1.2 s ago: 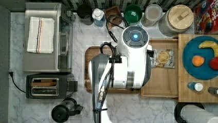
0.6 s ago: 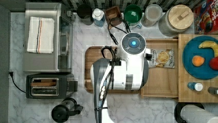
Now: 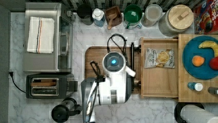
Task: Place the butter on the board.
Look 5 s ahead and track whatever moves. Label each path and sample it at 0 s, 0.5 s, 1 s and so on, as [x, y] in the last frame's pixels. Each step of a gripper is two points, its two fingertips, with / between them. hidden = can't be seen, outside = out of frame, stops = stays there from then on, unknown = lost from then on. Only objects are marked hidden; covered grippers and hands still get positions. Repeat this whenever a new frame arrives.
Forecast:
gripper: [116, 75]/[115, 73] [102, 80]/[101, 77] [97, 79]/[96, 77] [94, 78]/[94, 75] [93, 80]/[93, 78] [94, 79]/[94, 77] [96, 88]/[96, 81] [95, 91]/[95, 77] [95, 90]/[95, 76] stops

